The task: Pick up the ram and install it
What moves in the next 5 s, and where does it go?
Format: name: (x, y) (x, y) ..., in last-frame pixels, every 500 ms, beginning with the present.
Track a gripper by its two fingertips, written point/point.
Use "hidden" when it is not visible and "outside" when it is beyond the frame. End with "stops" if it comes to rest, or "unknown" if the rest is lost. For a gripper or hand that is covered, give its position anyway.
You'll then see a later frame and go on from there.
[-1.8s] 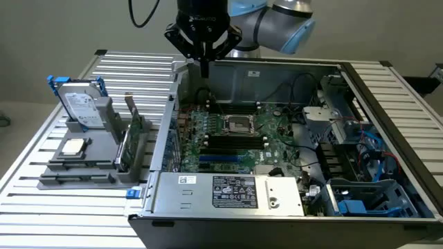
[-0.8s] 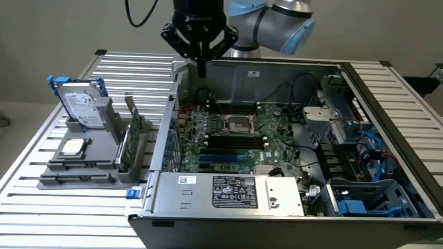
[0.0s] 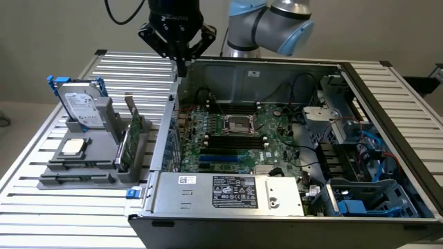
gripper: (184, 74)/(184, 74) (170, 74)/(170, 74) (157, 74)/(156, 74) (144, 75)/(143, 75) (132, 77)/(131, 76) (120, 78)/(120, 78) (110, 81)/(110, 81) (107, 85)/(106, 85) (102, 86)/(102, 86) (97, 86)/(96, 86) (89, 87)/(89, 87)

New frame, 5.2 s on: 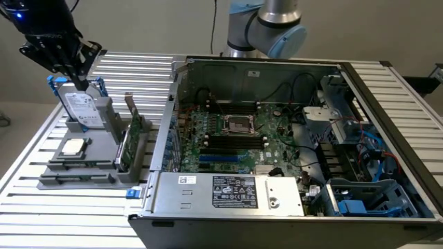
gripper: (84, 87)/(84, 87) (73, 91)/(73, 91) (65, 97)/(65, 97) (61, 103)/(60, 103) (59, 105)/(59, 105) (59, 106)/(58, 106) (57, 106)/(57, 106) stops

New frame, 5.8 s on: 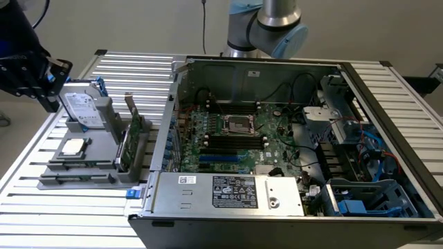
gripper: (54, 109)/(53, 109) (54, 110)/(53, 110) (54, 111)/(54, 111) (54, 112)/(54, 112) (54, 113)/(54, 113) (54, 114)/(54, 114) (54, 116)/(54, 116) (55, 117)/(54, 117) stops

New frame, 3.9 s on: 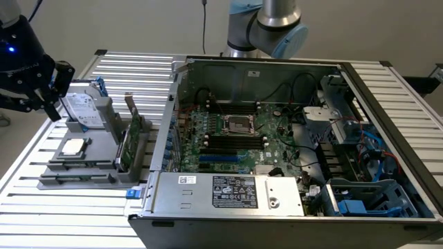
gripper: (55, 118)/(54, 118) (55, 119)/(54, 119) (55, 119)/(54, 120) (55, 120)/(55, 120) (58, 120)/(57, 121) (59, 121)/(59, 121) (60, 121)/(60, 121) (60, 121)/(60, 121) (60, 121)/(60, 121) (59, 120)/(57, 124) (58, 126)/(53, 134)

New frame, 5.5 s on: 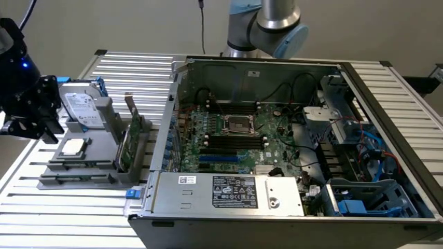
gripper: (58, 133)/(52, 142) (58, 139)/(53, 148) (60, 143)/(55, 152) (62, 146)/(57, 155) (64, 149)/(59, 158) (66, 152)/(61, 161) (68, 155)/(63, 163) (70, 157)/(66, 166) (71, 160)/(68, 169) (73, 162)/(70, 171) (75, 165)/(71, 173)

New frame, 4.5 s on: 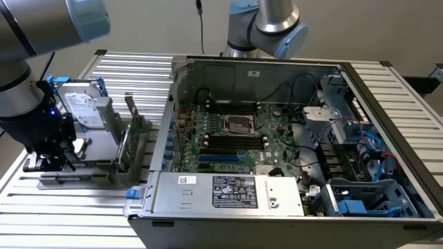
gripper: (73, 162)/(70, 171) (75, 165)/(71, 173) (75, 167)/(72, 176) (74, 169)/(70, 178) (73, 171)/(69, 180) (73, 172)/(70, 181) (74, 173)/(71, 182) stops

